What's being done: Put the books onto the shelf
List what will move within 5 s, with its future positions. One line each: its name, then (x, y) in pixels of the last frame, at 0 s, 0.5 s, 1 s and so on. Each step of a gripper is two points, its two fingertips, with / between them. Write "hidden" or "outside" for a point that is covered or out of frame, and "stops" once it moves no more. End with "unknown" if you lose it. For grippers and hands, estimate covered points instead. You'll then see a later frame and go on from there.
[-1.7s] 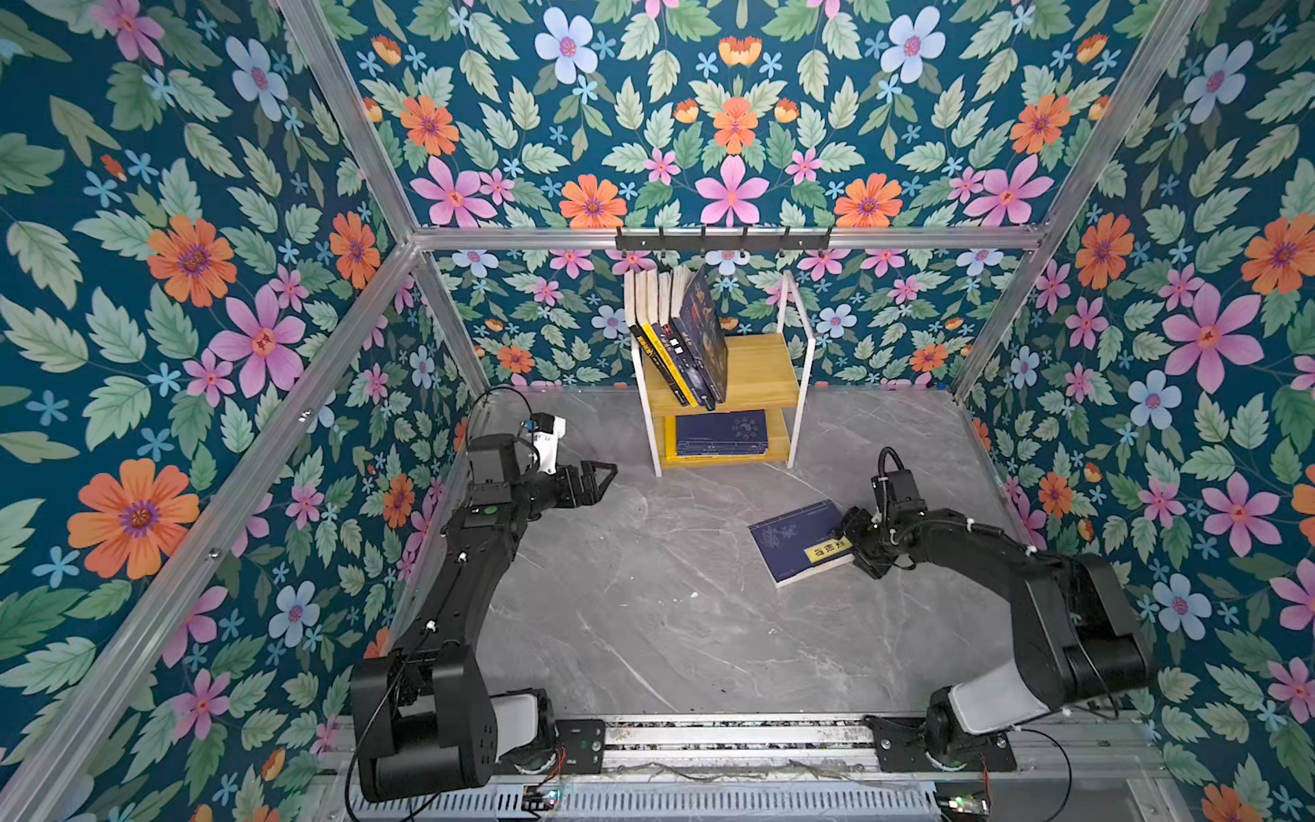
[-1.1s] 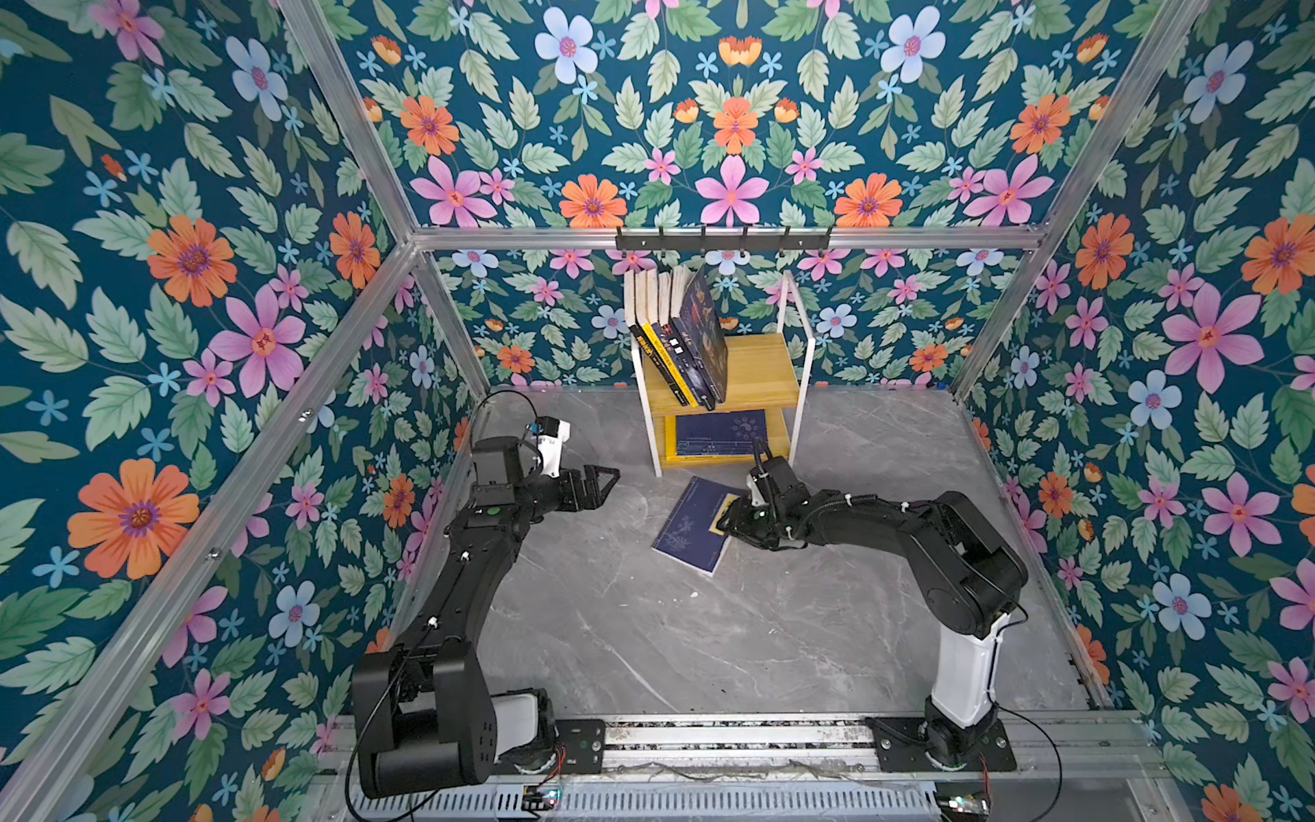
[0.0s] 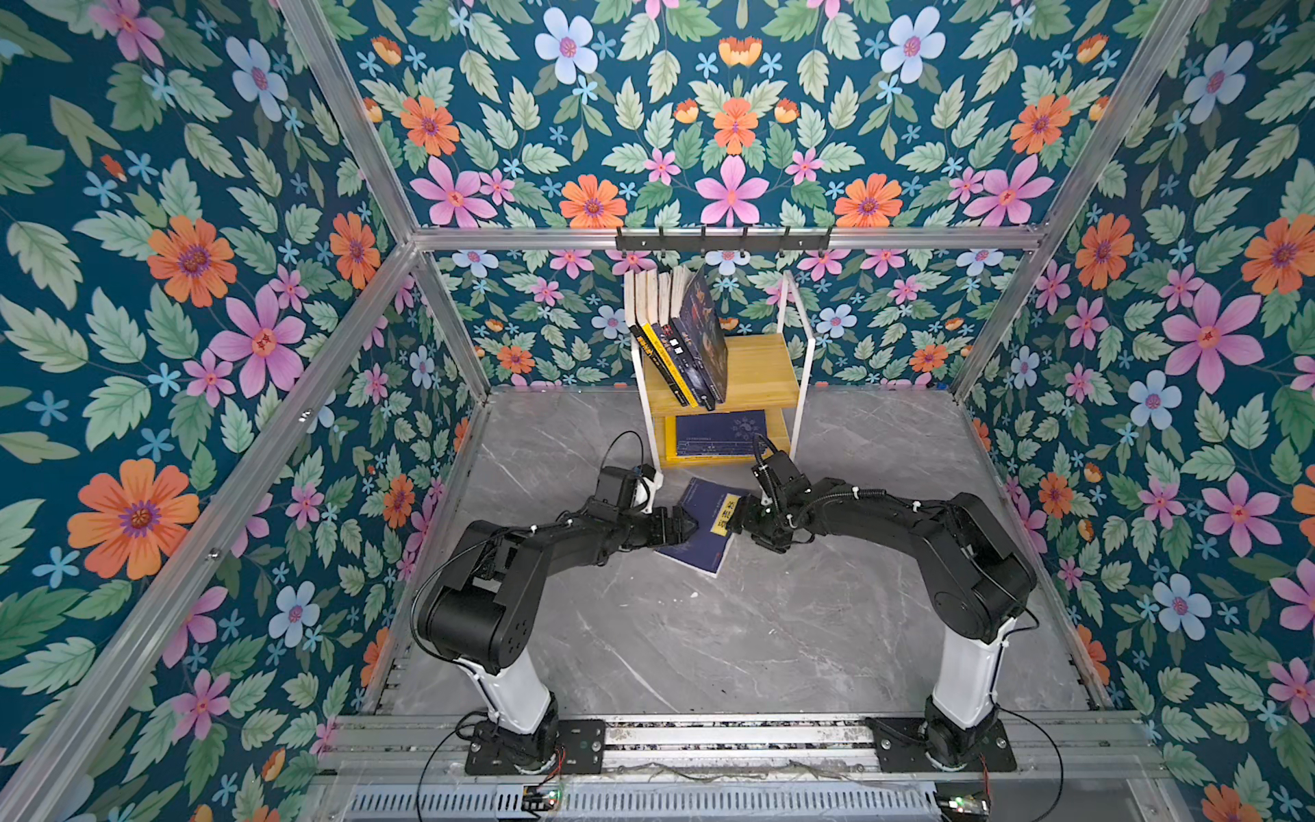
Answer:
dark blue book with yellow label: (701, 524) (694, 536) (688, 549) (674, 559) (680, 561) (697, 567) (701, 558) (706, 548) stops
left gripper: (697, 528)/(697, 520) (690, 530)/(690, 523) (684, 532)/(684, 526) (674, 520)/(674, 514) (676, 534)/(676, 528) (668, 561)/(668, 555) (670, 551)/(670, 545) (671, 540)/(671, 534) (672, 537)/(672, 531) stops
right gripper: (727, 526)/(729, 520) (712, 532)/(714, 526) (697, 538)/(699, 532) (713, 557)/(715, 551) (707, 596)/(709, 590) (715, 559)/(717, 553) (726, 554)/(728, 548) (737, 550)/(740, 543) (743, 573)/(742, 564) (698, 575)/(701, 561) (673, 563)/(680, 549)

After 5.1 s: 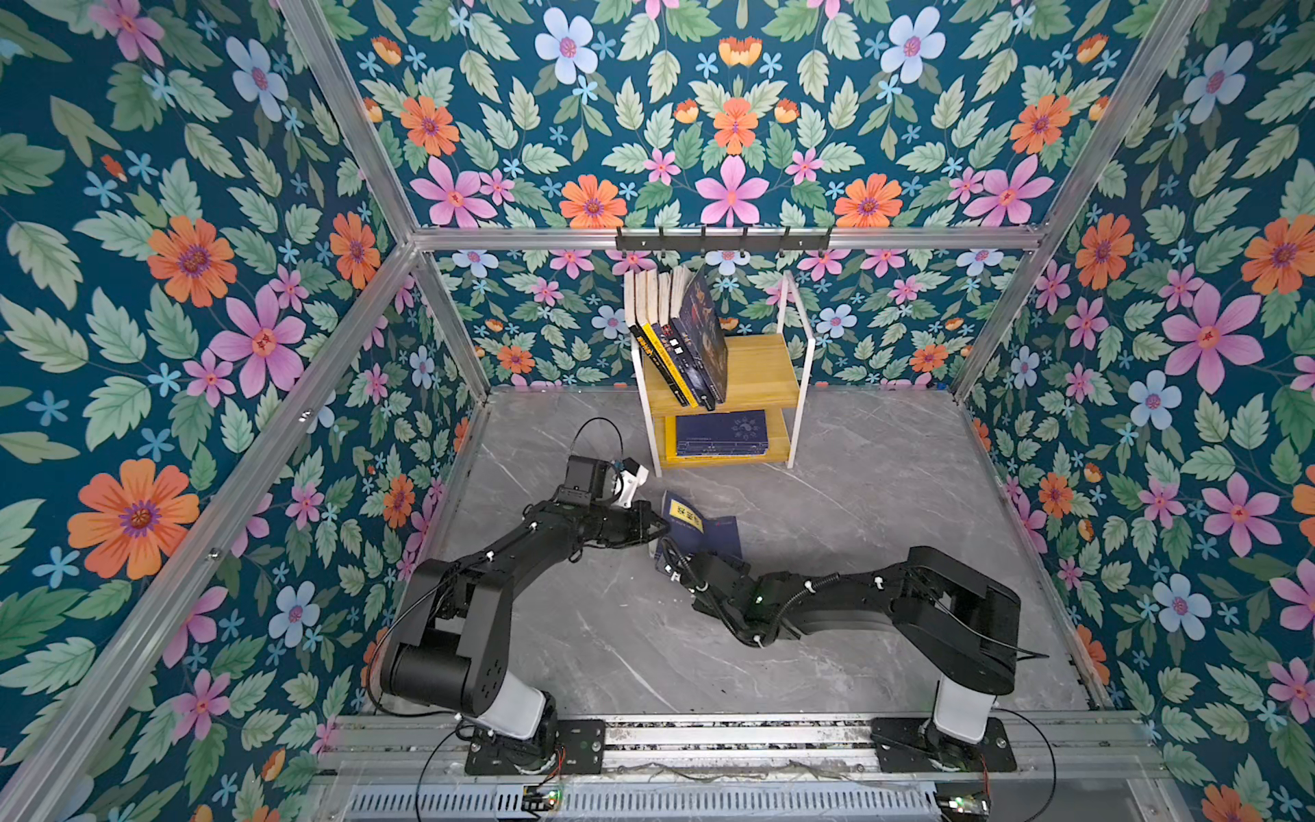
dark blue book with yellow label: (701, 540) (715, 536) (725, 464) (723, 452) (721, 468) (720, 484) (722, 498) stops
left gripper: (670, 528)/(670, 522) (623, 497)/(623, 491) (602, 485)/(602, 479) (600, 483)/(600, 477) (600, 483)/(600, 477) (607, 487)/(607, 481) (645, 506)/(643, 500) (684, 510)/(681, 501) (699, 505)/(695, 495) stops
right gripper: (670, 561)/(678, 547) (688, 538)/(697, 524) (697, 479)/(703, 466) (693, 459)/(699, 449) (691, 462)/(695, 452) (696, 470)/(700, 459) (736, 495)/(737, 485) (746, 502)/(747, 494) (746, 508)/(748, 501) (753, 521)/(755, 513) (727, 517)/(733, 506)

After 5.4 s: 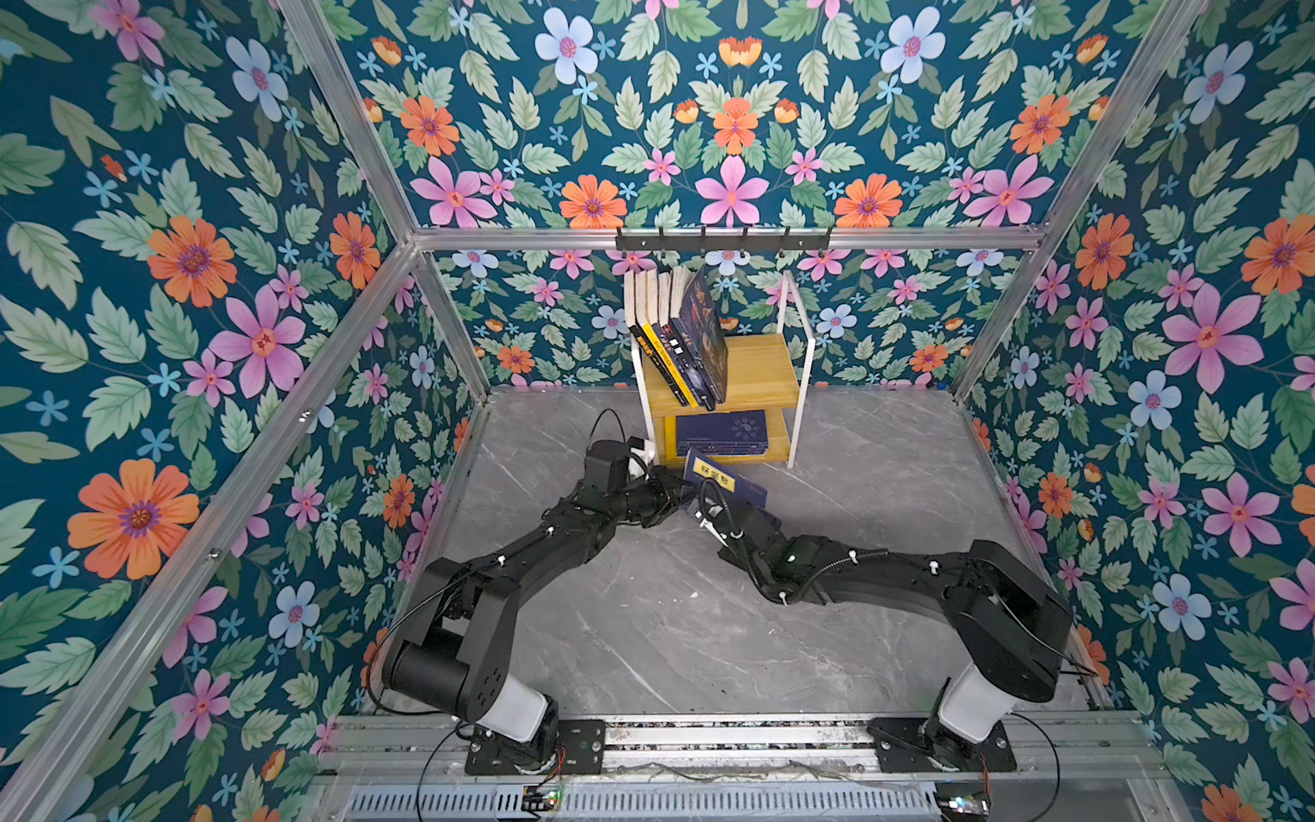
dark blue book with yellow label: (723, 495) (729, 450) (724, 440) stops
left gripper: (699, 493)/(694, 485) (618, 454)/(618, 448) (594, 459)/(594, 453) (586, 460)/(586, 454) (586, 461)/(586, 455) (586, 462)/(586, 456) (583, 462)/(583, 456) (581, 464)/(581, 458) (579, 464)/(579, 458) (592, 522)/(596, 493) (590, 525)/(591, 493)
right gripper: (701, 510)/(709, 495) (697, 471)/(703, 458) (688, 447)/(694, 436) (686, 445)/(692, 433) (693, 442)/(697, 430) (694, 442)/(697, 432) (686, 438)/(688, 429) (686, 436)/(688, 427) (686, 436)/(688, 427) (727, 454)/(729, 444) (776, 486)/(777, 468)

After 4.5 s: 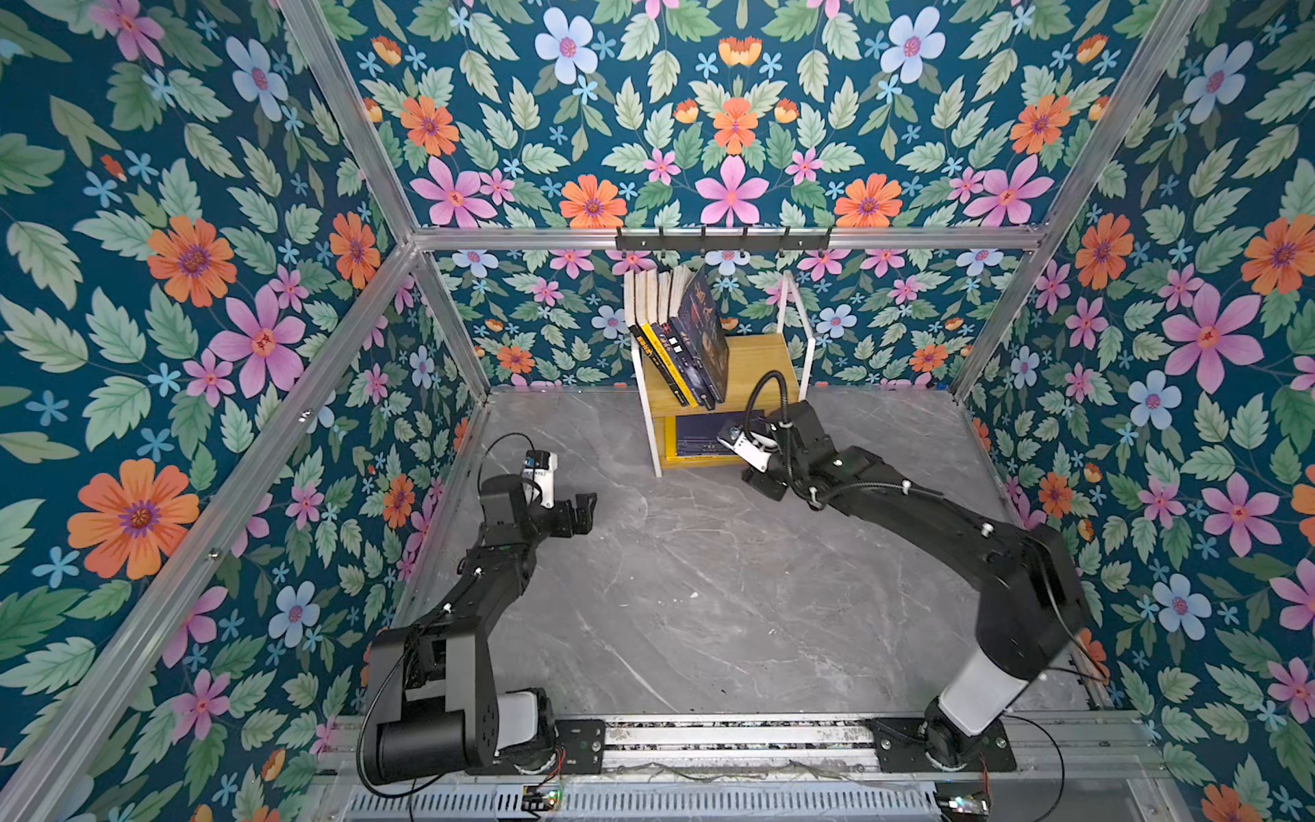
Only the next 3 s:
right gripper: (727, 454)/(729, 444) (776, 486)/(777, 468) (824, 519)/(825, 492) (864, 544)/(864, 511) (868, 539)/(870, 505) stops

